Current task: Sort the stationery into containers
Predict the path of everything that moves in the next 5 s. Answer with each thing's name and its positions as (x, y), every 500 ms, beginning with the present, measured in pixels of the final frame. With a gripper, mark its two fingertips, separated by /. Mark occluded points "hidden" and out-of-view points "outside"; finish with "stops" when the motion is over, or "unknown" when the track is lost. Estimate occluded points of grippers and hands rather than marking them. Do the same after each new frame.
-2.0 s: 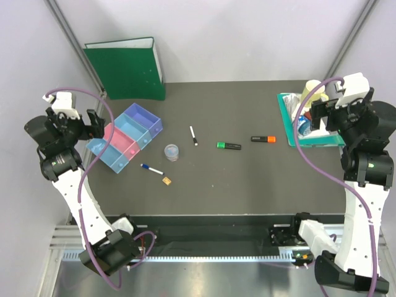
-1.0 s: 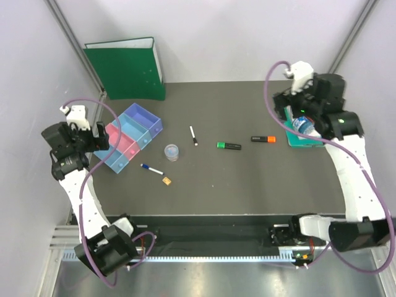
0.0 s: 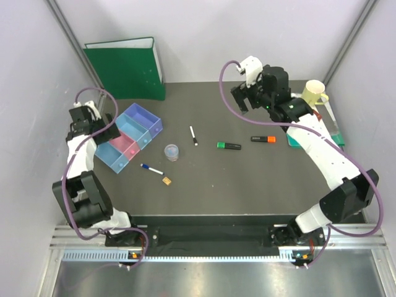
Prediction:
blue, pink and purple organizer: (125, 137) (125, 137) (125, 137) (125, 137) (134, 133) (149, 125) (165, 120) (179, 115) (189, 116) (197, 119) (208, 124)
white marker with black cap: (194, 135) (194, 135) (194, 135) (194, 135) (194, 135) (194, 135) (197, 141) (198, 143) (200, 145) stops
green-capped highlighter: (229, 146) (229, 146) (229, 146) (229, 146) (229, 146) (229, 146) (229, 146) (229, 146) (229, 146) (230, 147) (239, 153)
robot's left gripper: (101, 141)/(119, 134) (105, 139)/(123, 132) (112, 130)/(129, 123) (120, 139)/(134, 135) (131, 134)/(143, 133) (145, 121)/(157, 124) (162, 116)/(172, 121) (178, 111)/(188, 117) (190, 113)/(200, 119) (198, 121)/(208, 124) (210, 126)/(221, 127)
robot's right gripper: (239, 100)/(259, 86) (240, 101)/(261, 87) (241, 102)/(262, 88) (242, 103)/(263, 89) (243, 107)/(264, 93) (244, 109)/(265, 95) (245, 111)/(266, 97) (247, 114)/(268, 101) (249, 114)/(270, 101) (249, 117)/(271, 104) (250, 120)/(271, 107)

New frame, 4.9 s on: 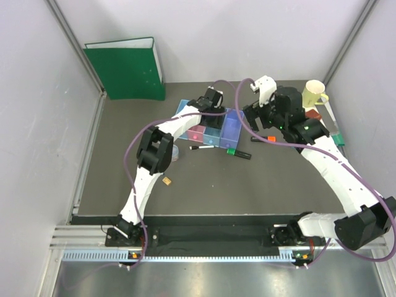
blue, pink and purple organizer: (208, 124) (209, 124) (209, 124) (209, 124) (209, 124) (209, 124) (208, 125) (209, 125) (211, 124) (213, 129) (215, 134)
white marker with black cap: (202, 147) (202, 147) (202, 147) (202, 147) (202, 147) (202, 147) (202, 147) (202, 147) (202, 147) (203, 151) (204, 157)
robot's left gripper: (208, 126)/(219, 128) (211, 122)/(222, 123) (205, 125)/(218, 127) (206, 118)/(219, 122) (180, 109)/(194, 116) (172, 107)/(184, 115) (171, 118)/(183, 126) (175, 122)/(187, 129) (177, 123)/(189, 131) (177, 127)/(188, 135) (177, 139)/(188, 147)
robot's right gripper: (250, 119)/(271, 106) (249, 124)/(270, 111) (242, 129)/(259, 116) (237, 132)/(254, 122) (235, 127)/(252, 118) (234, 129)/(251, 120) (235, 118)/(252, 109) (235, 111)/(252, 103) (235, 108)/(252, 99) (238, 118)/(254, 109) (242, 127)/(259, 117)

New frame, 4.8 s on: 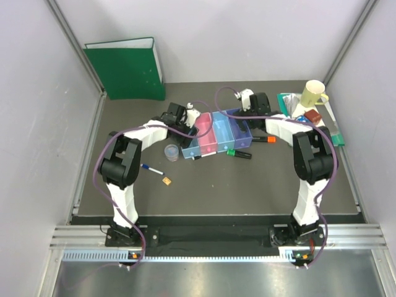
blue, pink and purple organizer: (215, 133) (215, 138) (214, 142) (215, 141) (216, 139) (217, 133) stops
white marker with black cap: (204, 155) (202, 160) (200, 165) stops
green-capped highlighter: (239, 154) (240, 159) (240, 163) stops
robot's left gripper: (178, 137)/(189, 145) (175, 143)/(186, 151) (175, 143)/(185, 152) (180, 127)/(190, 136) (180, 120)/(191, 129) (181, 113)/(192, 122) (177, 115)/(189, 124) (167, 120)/(179, 132) (166, 142)/(173, 155) (168, 146)/(174, 160) (169, 147)/(174, 156)
robot's right gripper: (242, 127)/(259, 117) (237, 139)/(253, 127) (239, 145)/(255, 133) (238, 139)/(253, 126) (239, 124)/(254, 111) (238, 117)/(254, 105) (240, 115)/(255, 102) (253, 120)/(271, 103) (266, 128)/(283, 110) stops

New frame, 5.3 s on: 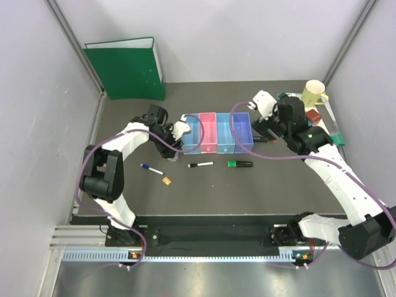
small clear round jar: (171, 152) (174, 138) (202, 127) (221, 123) (225, 125) hidden hidden (223, 126) stops
robot's left gripper: (169, 147)/(173, 157) (169, 131)/(174, 143) (205, 118)/(207, 131) (220, 116)/(221, 128) (225, 118)/(225, 130) (224, 116)/(224, 128) (222, 118)/(223, 132) (221, 114)/(223, 130) (197, 109)/(204, 127) (176, 128)/(184, 146) (176, 128)/(184, 146)
robot's right gripper: (268, 128)/(287, 110) (269, 128)/(287, 110) (278, 125)/(300, 109) (293, 131)/(317, 119) (292, 133)/(316, 122) (291, 133)/(314, 122) (289, 133)/(313, 123) (289, 135)/(312, 124) (290, 143)/(311, 132) (297, 129)/(319, 120) (298, 124)/(316, 111)

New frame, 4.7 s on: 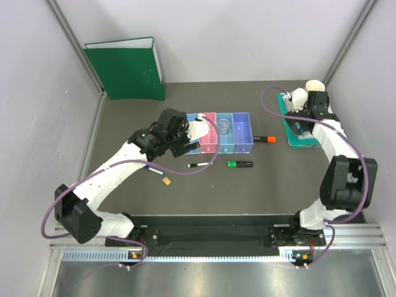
blue labelled tub: (303, 126) (304, 127) (304, 127) (304, 127) (303, 127) (297, 123) (291, 118) (286, 114) (280, 110) (274, 106) (268, 102)
robot's left gripper: (176, 128)/(184, 146) (176, 128)/(184, 147) (177, 130)/(185, 148) (178, 131)/(185, 149) (178, 131)/(185, 149) (178, 131)/(186, 149) (178, 132)/(186, 150) (183, 132)/(192, 149) (206, 130)/(216, 144) (237, 131)/(245, 137) (254, 119)/(259, 122)
robot's right gripper: (298, 130)/(318, 119) (295, 121)/(312, 109) (291, 125)/(304, 113) (290, 127)/(303, 116) (292, 126)/(302, 117) (293, 126)/(302, 118) (292, 128)/(302, 119) (288, 116)/(300, 110) (278, 103)/(291, 102) (269, 90)/(280, 92) (264, 90)/(273, 93)

